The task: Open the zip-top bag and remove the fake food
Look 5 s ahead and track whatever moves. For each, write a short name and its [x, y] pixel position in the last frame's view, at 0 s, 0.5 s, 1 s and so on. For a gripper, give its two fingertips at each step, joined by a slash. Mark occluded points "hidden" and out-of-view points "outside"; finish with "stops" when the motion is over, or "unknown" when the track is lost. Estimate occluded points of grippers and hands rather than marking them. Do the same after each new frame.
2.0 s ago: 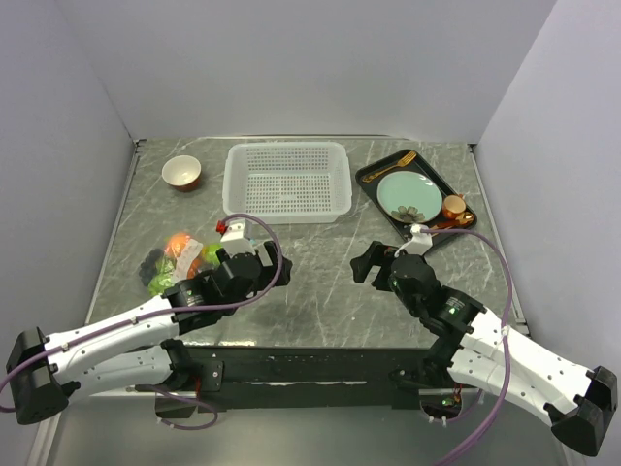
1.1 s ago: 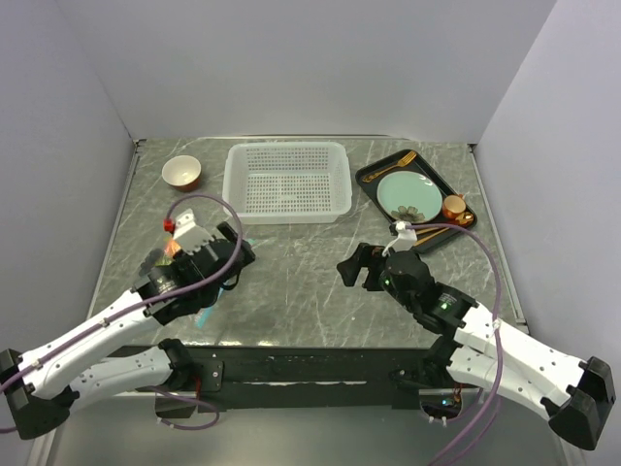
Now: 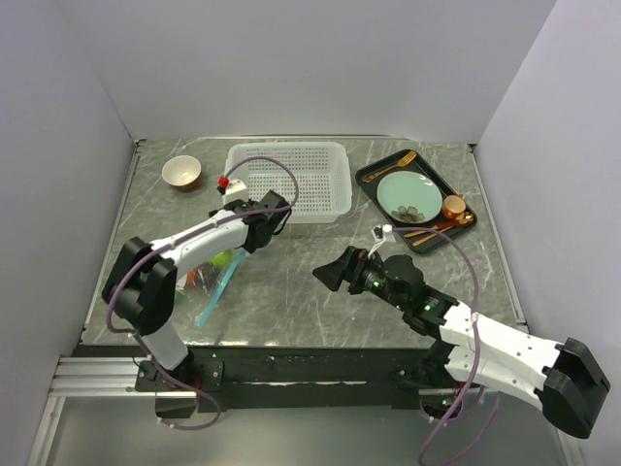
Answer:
clear zip-top bag with blue zipper: [192, 272] [196, 280] [221, 283] [238, 288] [243, 289] stops
bright green round fake fruit: [219, 255] [223, 262] [249, 267] [267, 285] hidden [272, 285] [272, 285] hidden hidden [264, 291] [264, 291]
dark purple fake plum: [206, 275] [211, 281] [234, 286] [247, 301] [249, 305] hidden hidden hidden hidden hidden hidden
fake orange: [190, 273] [197, 275] [217, 276] hidden hidden [246, 282] [245, 282] stops
green fake cabbage: hidden [172, 296] [191, 288] hidden hidden [211, 282] stops
robot's left gripper: [218, 239]/[238, 232] [234, 245]/[234, 245] [272, 252]/[272, 252] [288, 281]/[298, 280] [280, 304]/[291, 301] [288, 326]/[298, 321] [288, 324]/[297, 318] [296, 302]/[308, 302] [280, 294]/[293, 298] [292, 290]/[301, 297] [291, 296]/[299, 303]
robot's right gripper: [314, 270]/[335, 271] [304, 273]/[320, 275] [309, 274]/[317, 276] [312, 280]/[322, 282] [306, 294]/[316, 295] [301, 290]/[308, 290] [301, 290]/[301, 290] [299, 286]/[299, 286] [296, 289]/[296, 289] [294, 293]/[294, 293] [293, 294]/[293, 294]

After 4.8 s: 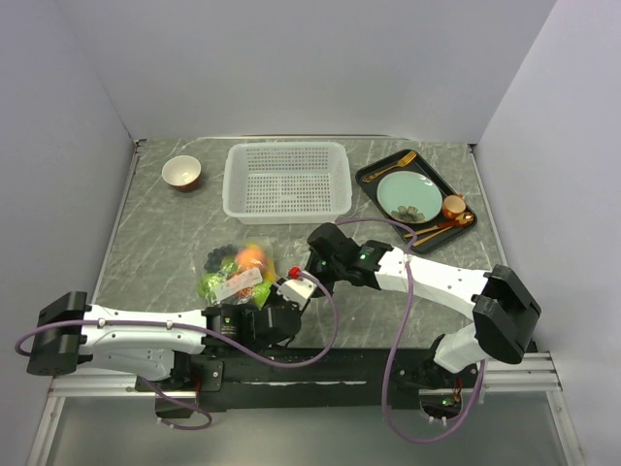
clear zip-top bag with blue zipper: [244, 290] [244, 290] [247, 291] [257, 293] [258, 296] [260, 296] [264, 297] [265, 297] [271, 296] [276, 292] [287, 286]
bright green round fake fruit: [264, 291] [264, 291] [265, 291] hidden hidden hidden [282, 288] [284, 288] hidden [300, 273] [308, 261]
fake orange: [243, 286] [243, 286] [246, 287] [259, 289] [257, 293] [263, 291] [267, 290] [268, 290] [274, 289] [281, 285] [290, 277]
fake peach: [251, 258] [251, 259] [254, 259] [263, 260] [263, 266] [265, 264] [267, 264] [268, 264] [271, 264] [272, 259] [277, 250]
green fake cabbage: [213, 286] [213, 286] [215, 287] [226, 290] [226, 292] [228, 293] [232, 295] [233, 296] [239, 298] [246, 297] [259, 293]
dark fake grapes: [219, 258] [219, 258] [221, 259] [231, 262] [231, 264] [231, 266] [232, 268] [233, 268] [234, 272] [236, 275] [243, 273]
robot's left gripper: [291, 295]/[300, 302] [291, 295]/[298, 301] [293, 297]/[294, 298] [296, 299]/[297, 299] [287, 311]/[288, 312] [299, 309]/[300, 310] [307, 307]/[308, 308] [308, 307]/[309, 308] [308, 305]/[309, 306] [304, 310]/[305, 311] [297, 327]/[299, 328]
robot's right gripper: [294, 295]/[294, 295] [294, 296]/[294, 296] [296, 293]/[296, 293] [317, 271]/[317, 271] [335, 254]/[335, 254] [311, 274]/[322, 282] [313, 282]/[320, 287] [318, 286]/[318, 286] [326, 278]/[326, 278] [333, 261]/[333, 261] [344, 239]/[344, 239]

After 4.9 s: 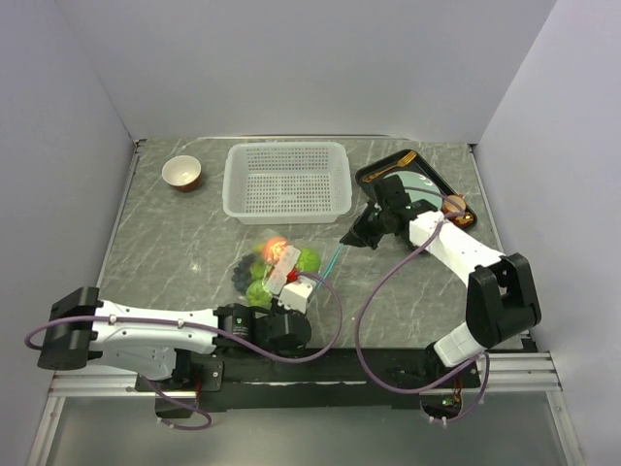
clear zip-top bag with blue zipper: [286, 286] [290, 285] [293, 284] [293, 283] [293, 283] [293, 283] [293, 283] [293, 278] [280, 277] [269, 278] [265, 278]
bright green round fake fruit: [308, 261] [314, 264] hidden hidden [316, 267] [316, 267] [316, 267] hidden [301, 279] [294, 280] [287, 281]
fake peach: [277, 250] [280, 250] [283, 249] [283, 249] [283, 249] [283, 249] [283, 249] [280, 246] [262, 245] [247, 248] [241, 251]
green fake cabbage: [259, 293] hidden hidden hidden hidden hidden hidden [273, 292] hidden [251, 296] [248, 296]
dark fake grapes: [243, 274] [247, 269] [249, 266] [249, 266] [249, 266] [249, 266] [249, 266] [250, 263] hidden hidden hidden
robot's left gripper: [297, 327]/[299, 327] [290, 323]/[312, 334] [305, 296]/[321, 301] [324, 289]/[341, 295] [324, 288]/[337, 293] [321, 290]/[331, 294] [325, 292]/[328, 293] [315, 279]/[315, 279] [285, 271]/[285, 271] [273, 272]/[273, 272] [272, 270]/[272, 270]
robot's right gripper: [343, 242]/[343, 242] [346, 240]/[346, 240] [347, 245]/[355, 251] [372, 255]/[380, 263] [386, 265]/[392, 273] [376, 270]/[382, 277] [364, 271]/[371, 277] [343, 277]/[350, 282] [305, 256]/[313, 260] [281, 264]/[299, 267] [273, 273]/[297, 273]

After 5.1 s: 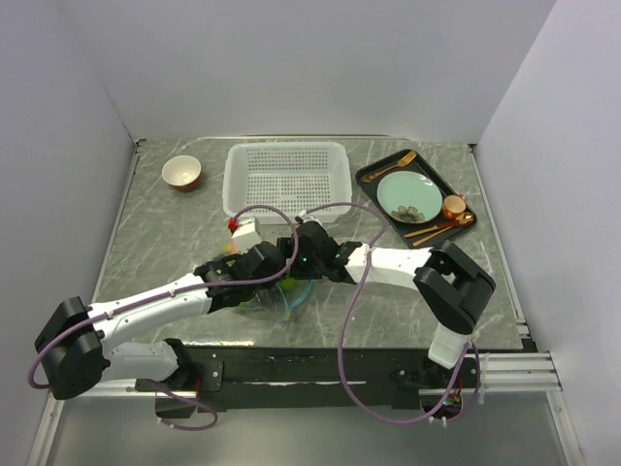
clear zip-top bag with blue zipper: [264, 279] [263, 277] [263, 274] [263, 273] [262, 275] [260, 279] [258, 289] stops
bright green round fake fruit: [286, 281] [291, 273] [297, 260] [309, 216] [300, 191] [269, 181] [257, 176] [260, 178] stops
dark purple fake plum: [271, 295] [270, 293] [270, 289] [270, 287] [269, 290] [267, 297] hidden hidden [278, 306] stops
fake peach: [241, 251] hidden hidden hidden hidden [255, 251] [255, 257] [249, 262] [244, 263] [247, 262] [250, 262]
green fake cabbage: [247, 296] [247, 294] [247, 292] [246, 291] [245, 293] [242, 297] hidden [248, 317] [249, 316] stops
robot's left gripper: [272, 269]/[272, 269] [270, 270]/[270, 270] [266, 264]/[266, 264] [267, 264]/[267, 264] [272, 268]/[272, 268] [270, 273]/[270, 273] [282, 286]/[282, 286] [305, 297]/[305, 297] [292, 278]/[302, 275] [264, 296]/[269, 294] [263, 297]/[263, 297]
robot's right gripper: [273, 274]/[297, 274] [279, 277]/[299, 276] [284, 267]/[304, 266] [310, 216]/[330, 218] [300, 193]/[325, 198] [320, 212]/[328, 213] [293, 279]/[295, 279] [281, 267]/[284, 267] [289, 288]/[296, 289] [282, 286]/[291, 288] [279, 295]/[292, 296]

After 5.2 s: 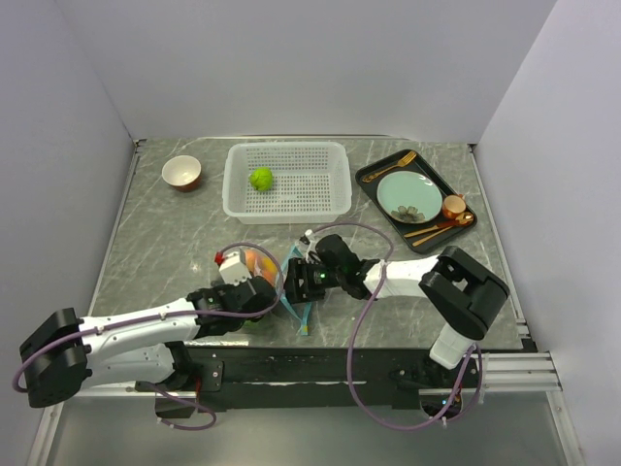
dark purple fake plum: [273, 306] [277, 300] [288, 288] [305, 272] [316, 197] [292, 188] [262, 200] [251, 205] stops
green fake cabbage: [252, 315] [252, 315] hidden hidden hidden [244, 314] [241, 310] [243, 306] [246, 304] [253, 301] [257, 302]
robot's left gripper: [265, 298]/[265, 298] [269, 299]/[269, 299] [263, 300]/[263, 300] [258, 299]/[258, 299] [259, 298]/[259, 298] [257, 288]/[257, 288] [232, 269]/[232, 269] [242, 273]/[242, 273] [247, 276]/[247, 276] [252, 275]/[252, 275] [256, 276]/[256, 276]
robot's right gripper: [276, 301]/[291, 301] [271, 300]/[291, 298] [273, 294]/[293, 292] [290, 282]/[311, 280] [309, 194]/[329, 198] [296, 175]/[321, 182] [321, 212]/[332, 216] [300, 274]/[305, 276] [277, 277]/[290, 281] [262, 274]/[279, 279] [259, 276]/[278, 281]

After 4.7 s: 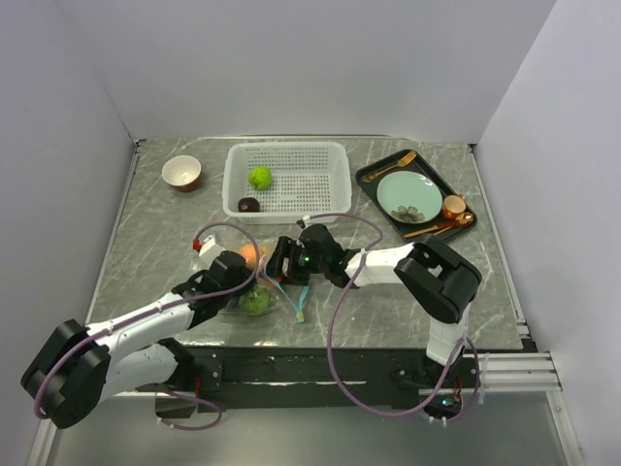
fake orange: [275, 275] [278, 274] [280, 273] [287, 271] [303, 253] [317, 217] [292, 197] [271, 188] [276, 184] stops
fake peach: [249, 257] [246, 261] [246, 262] [246, 262] [246, 262] [246, 262] [245, 265] [243, 267] stops
dark fake grapes: hidden [233, 308] [234, 308] [234, 308] [234, 308] [234, 308] [232, 310] [226, 314] [221, 312] stops
robot's left gripper: [254, 275]/[254, 275] [253, 280]/[253, 280] [254, 281]/[254, 281] [253, 281]/[253, 281] [253, 282]/[253, 282] [253, 281]/[253, 281] [252, 283]/[252, 283] [245, 286]/[245, 286] [232, 279]/[246, 269] [226, 258]/[232, 253] [231, 270]/[233, 268]
robot's right gripper: [260, 275]/[278, 280] [261, 277]/[277, 281] [269, 273]/[285, 276] [278, 274]/[296, 276] [296, 265]/[315, 267] [314, 199]/[333, 203] [308, 187]/[332, 192] [307, 241]/[316, 242] [281, 268]/[289, 269] [272, 276]/[283, 277] [268, 276]/[281, 277]

